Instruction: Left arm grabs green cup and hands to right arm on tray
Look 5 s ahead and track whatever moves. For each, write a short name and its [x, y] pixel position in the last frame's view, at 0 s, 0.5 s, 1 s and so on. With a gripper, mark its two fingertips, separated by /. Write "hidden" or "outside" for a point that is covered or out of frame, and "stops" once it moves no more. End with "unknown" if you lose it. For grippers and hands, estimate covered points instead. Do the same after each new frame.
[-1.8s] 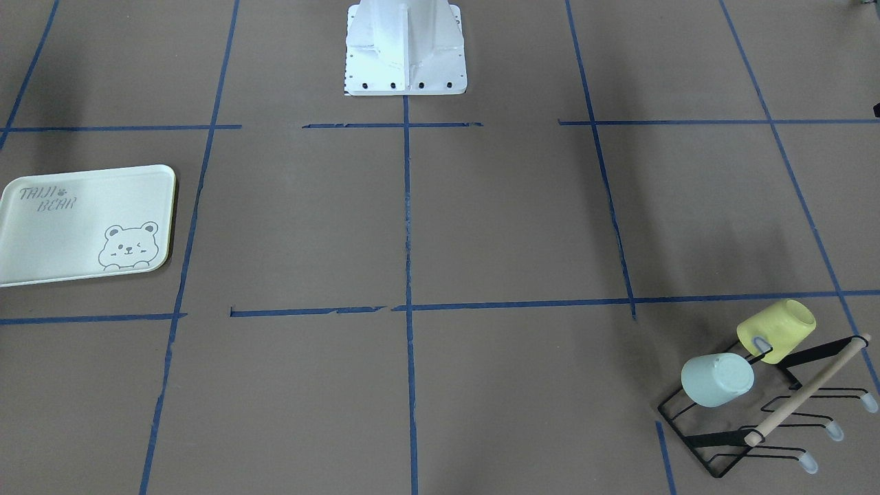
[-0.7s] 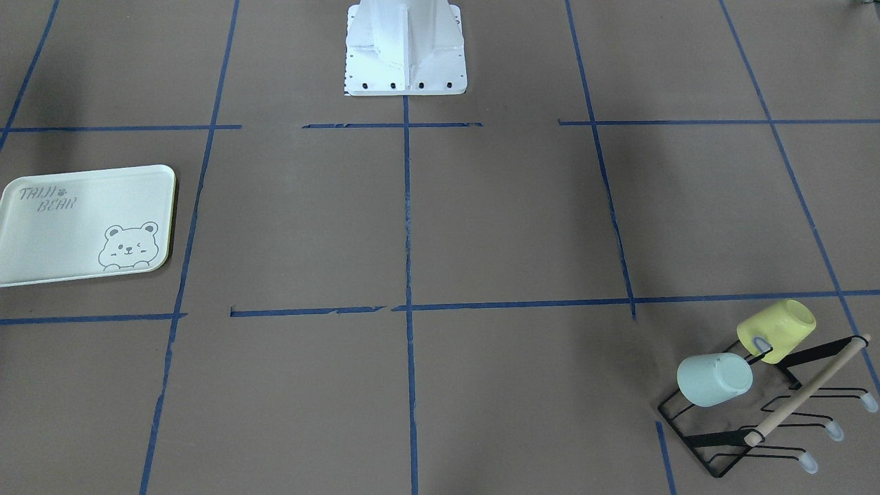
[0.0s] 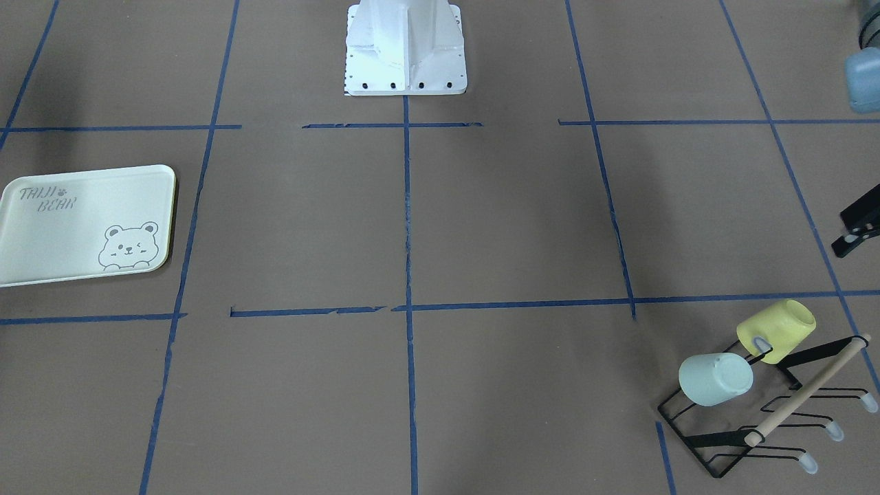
pale green cup: [715, 378] [715, 378] [715, 378] [715, 378] [715, 378] [714, 378] [730, 372] [748, 351] [670, 320] [593, 288] [532, 242]
robot's left gripper: outside/[821, 263] [778, 331]/[712, 327] [764, 372]/[701, 369] [760, 381]/[699, 379] [753, 382]/[693, 380] [749, 382]/[692, 379] [750, 381]/[707, 378] [802, 351]/[754, 348] [746, 302]/[704, 304] [622, 285]/[589, 288] [526, 250]/[500, 250]
robot's right gripper: outside outside outside outside outside outside outside outside outside outside [58, 165]/[18, 177]

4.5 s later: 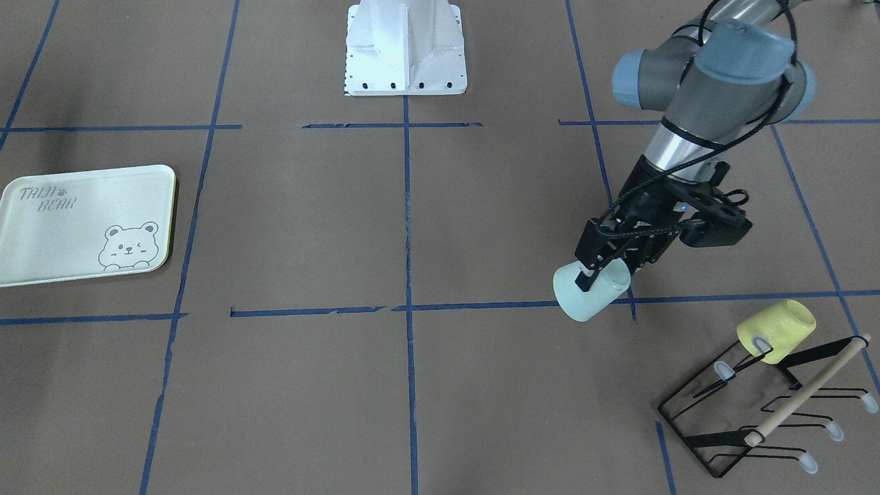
pale green cup: [591, 287] [531, 241] [471, 194] [410, 148] [395, 112] [391, 96] [389, 88] [388, 81] [386, 74] stops
robot's left gripper: [619, 285]/[587, 288] [524, 249]/[498, 249] [458, 203]/[440, 198] [421, 154]/[411, 144] [404, 117]/[398, 104] [403, 110]/[397, 96] [397, 93]/[391, 78] [399, 90]/[392, 76] [395, 84]/[388, 72] stops
robot's right gripper: outside [59, 165]/[20, 177] [152, 152]/[126, 172] [217, 96]/[204, 133] [312, 51]/[305, 96] [358, 21]/[352, 69] [363, 16]/[357, 65] [364, 14]/[358, 64] [364, 15]/[359, 64] [365, 20]/[360, 66] [370, 33]/[367, 60]

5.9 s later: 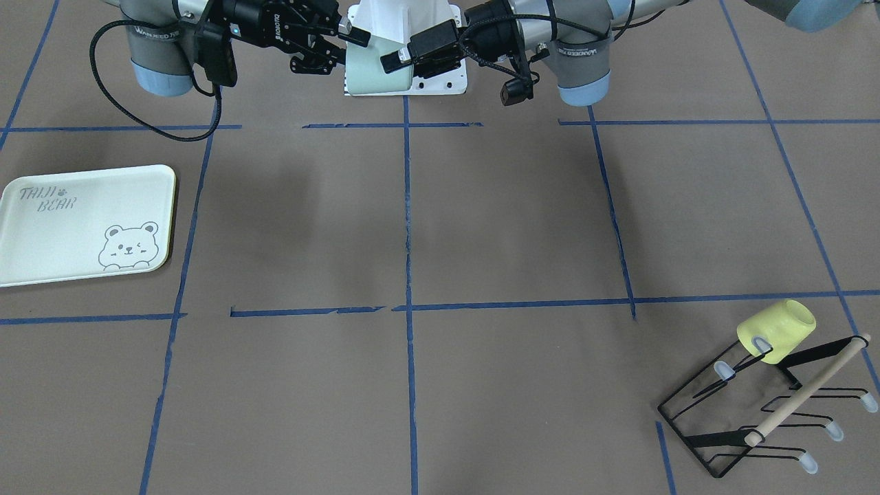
pale green cup: [378, 65] [377, 66] [375, 68] [372, 70] [353, 95] [303, 161] [192, 193] [48, 206] [1, 186] [11, 192] [21, 197]
robot's left gripper: [388, 75]/[381, 64] [386, 75]/[379, 65] [386, 75]/[378, 64] [399, 92]/[389, 75] [450, 180]/[435, 170] [540, 238]/[504, 241] [654, 231]/[601, 236] [803, 207]/[742, 203] outside/[843, 143] outside/[874, 103] outside/[874, 100]
robot's right gripper: [371, 40]/[368, 61] [371, 42]/[369, 60] [371, 52]/[370, 56] [371, 52]/[371, 54] [368, 73]/[367, 75] [329, 139]/[328, 140] [231, 201]/[229, 201] [77, 192]/[75, 192] [12, 165]/[10, 165] [4, 167]/[2, 168] [18, 179]/[15, 179]

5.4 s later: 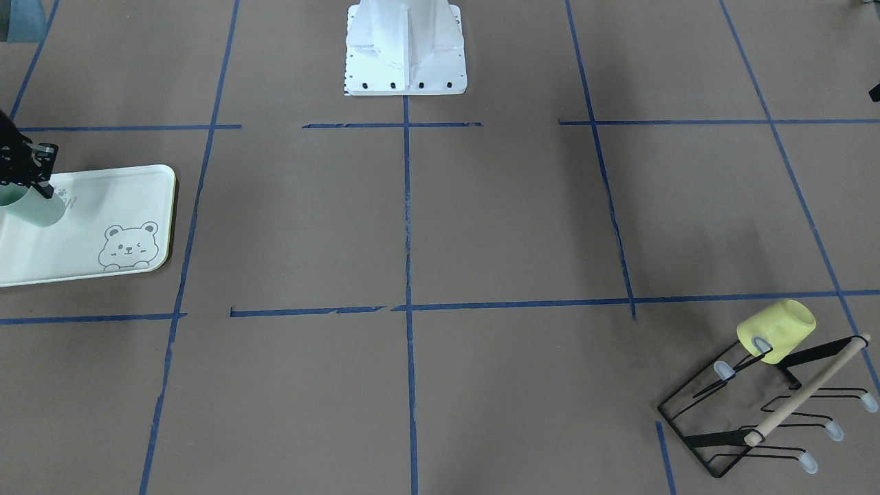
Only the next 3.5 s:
pale green cup: [27, 201] [49, 205] [64, 208] stops
robot's right gripper: [52, 186]/[50, 186] [79, 191]/[77, 191] [95, 198]/[84, 200] [89, 187]/[42, 193] outside outside outside outside

